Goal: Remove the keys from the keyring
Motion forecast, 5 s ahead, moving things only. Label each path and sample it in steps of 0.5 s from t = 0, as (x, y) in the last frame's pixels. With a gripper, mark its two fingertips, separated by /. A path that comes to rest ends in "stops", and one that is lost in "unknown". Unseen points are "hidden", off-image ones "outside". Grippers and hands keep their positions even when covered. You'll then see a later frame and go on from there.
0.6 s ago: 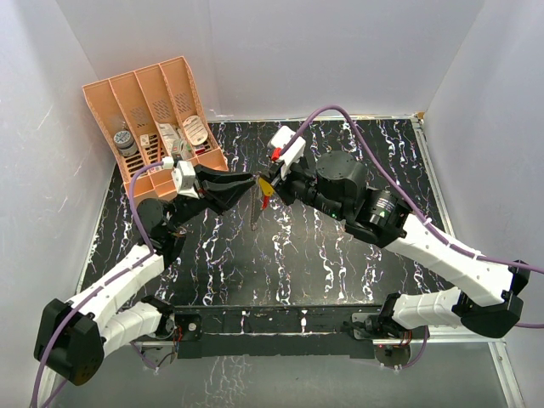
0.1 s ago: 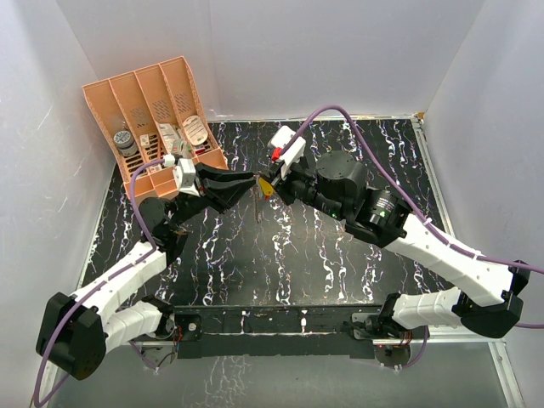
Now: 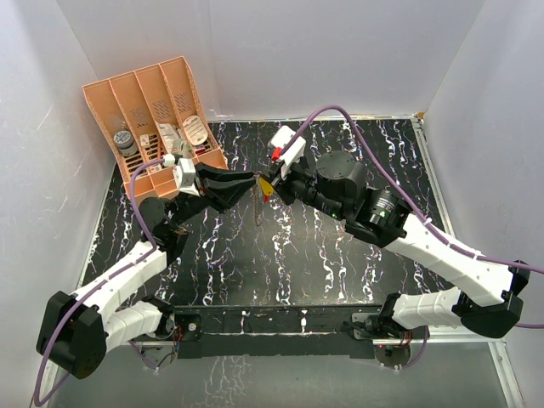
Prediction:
red-handled metal keyring holder: (259, 200) (259, 197) (258, 194) (255, 191) (252, 191) (248, 189) (244, 192) (244, 200) (249, 218) (250, 219) (245, 224)
yellow-tagged key: (265, 185) (264, 184) (263, 183) (260, 181) (260, 182) (259, 183) (269, 178) (286, 177) (310, 182) (310, 191) (311, 217)
robot's left gripper: (253, 173)/(256, 178) (255, 172)/(257, 176) (259, 173)/(260, 175) (251, 168)/(252, 169) (247, 168)/(248, 169) (239, 166)/(240, 168) (235, 165)/(236, 166) (241, 171)/(242, 172) (244, 193)/(245, 193) (248, 195)/(249, 195) (253, 204)/(255, 205)
robot's right gripper: (259, 174)/(261, 172) (259, 174)/(260, 172) (259, 174)/(260, 173) (260, 172)/(261, 170) (258, 172)/(260, 170) (256, 176)/(258, 174) (259, 176)/(261, 175) (296, 155)/(297, 155) (314, 177)/(315, 177) (312, 200)/(313, 199) (309, 212)/(310, 212)

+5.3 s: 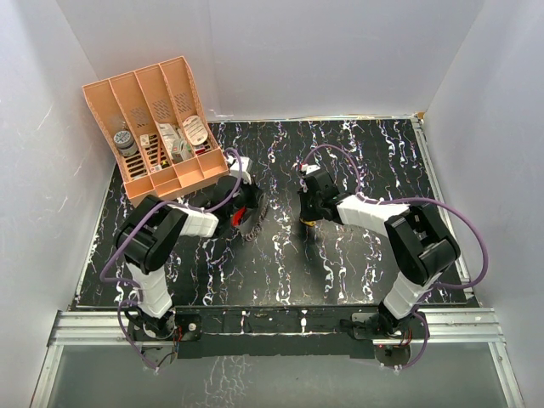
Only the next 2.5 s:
robot's left gripper: (262, 190)/(263, 190) (264, 188)/(267, 189) (257, 183)/(262, 184) (208, 183)/(237, 180) (174, 195)/(205, 185) (154, 203)/(184, 187)
robot's right gripper: (302, 215)/(303, 215) (294, 209)/(297, 209) (295, 197)/(300, 196) (321, 174)/(335, 173) (357, 168)/(376, 174) (374, 168)/(392, 178)

